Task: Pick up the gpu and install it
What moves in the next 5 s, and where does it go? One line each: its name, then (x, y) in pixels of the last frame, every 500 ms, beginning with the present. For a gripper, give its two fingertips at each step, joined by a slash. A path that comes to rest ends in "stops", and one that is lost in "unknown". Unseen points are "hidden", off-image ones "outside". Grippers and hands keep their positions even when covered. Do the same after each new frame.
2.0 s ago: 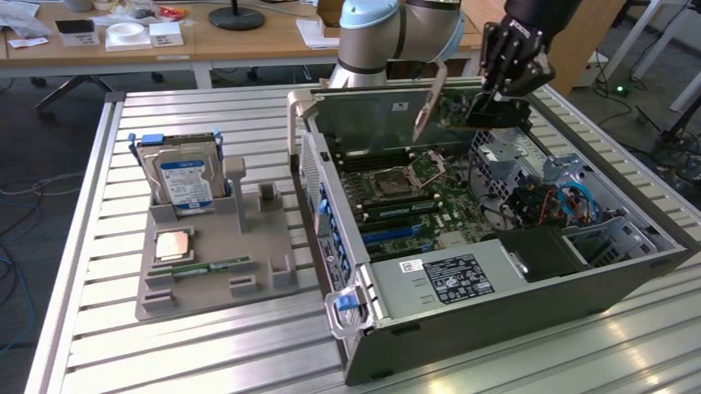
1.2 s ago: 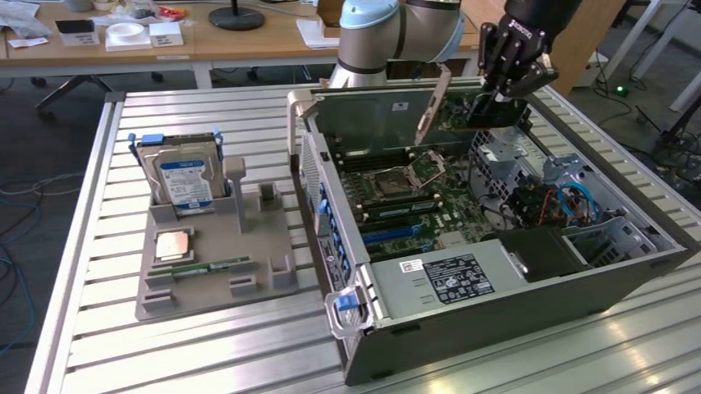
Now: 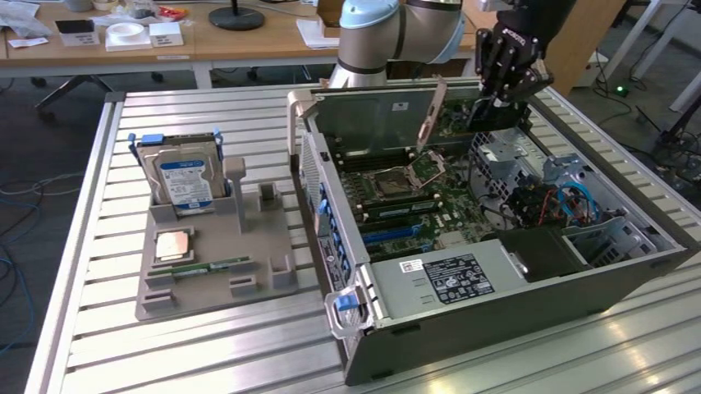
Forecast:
graphics card with metal bracket: (474, 115) (470, 117) (466, 120) (462, 122) (459, 125) (457, 127) (456, 128) (455, 129) (452, 131) (449, 132) (444, 133)
gripper: (482, 108)/(488, 115) (480, 110)/(486, 117) (474, 113)/(480, 120) (469, 116)/(475, 123) (465, 120)/(471, 127) (463, 122)/(468, 130) (463, 123)/(468, 130) (463, 124)/(469, 131) (462, 126)/(467, 133) (457, 127)/(462, 134) (452, 128)/(457, 136)

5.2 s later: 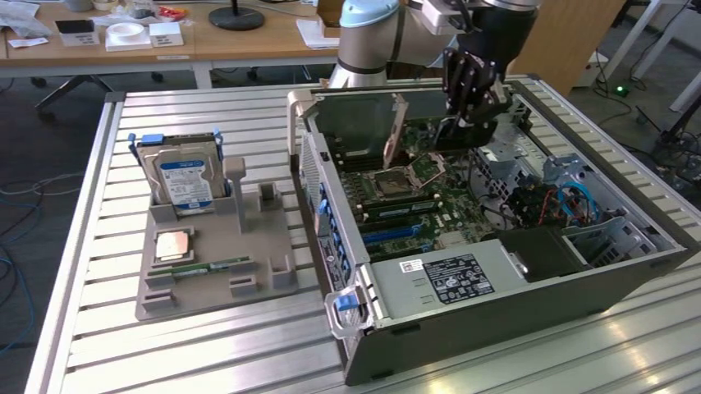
graphics card with metal bracket: (442, 134) (442, 134) (441, 136) (441, 139) (438, 144) (436, 148) (434, 154) (433, 156) (432, 156) (430, 157) (426, 158)
gripper: (450, 128)/(455, 136) (448, 129)/(453, 136) (449, 131)/(454, 138) (450, 134)/(456, 142) (448, 138)/(454, 146) (446, 143)/(451, 151) (443, 148)/(448, 156) (441, 151)/(446, 159) (441, 151)/(446, 159) (439, 152)/(444, 160) (435, 152)/(440, 160)

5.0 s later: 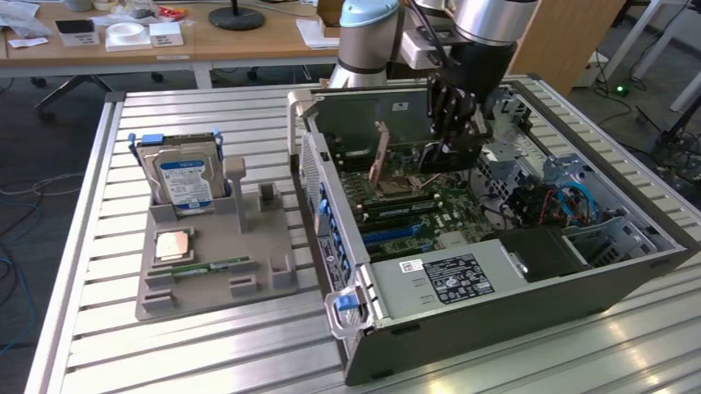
graphics card with metal bracket: (426, 158) (426, 160) (425, 163) (423, 165) (421, 167) (418, 170) (416, 172) (415, 174) (414, 176) stops
gripper: (435, 152)/(440, 160) (435, 154)/(439, 162) (436, 158)/(441, 167) (435, 161)/(440, 169) (432, 162)/(436, 170) (428, 163)/(433, 171) (425, 166)/(430, 174) (424, 167)/(429, 175) (423, 170)/(427, 178) stops

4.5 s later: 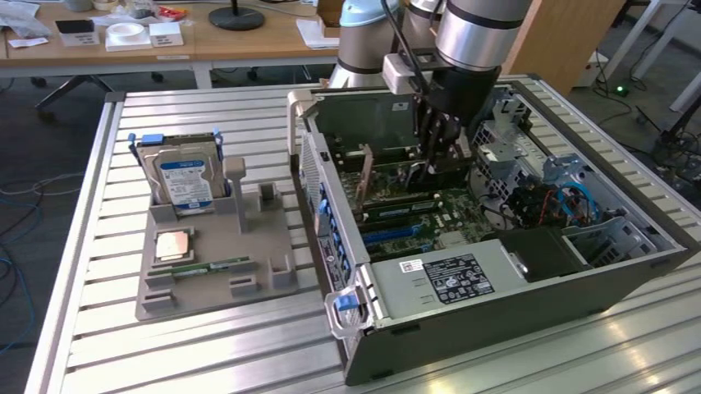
graphics card with metal bracket: (413, 178) (412, 180) (411, 182) (409, 184) (408, 186) (407, 188) (406, 189) (405, 192) (405, 194) stops
gripper: (422, 171)/(426, 180) (421, 173)/(426, 182) (419, 175)/(424, 184) (417, 178)/(422, 186) (415, 179)/(420, 188) (414, 180)/(418, 189) (413, 182)/(418, 190) (414, 185)/(418, 194) (413, 188)/(417, 197) stops

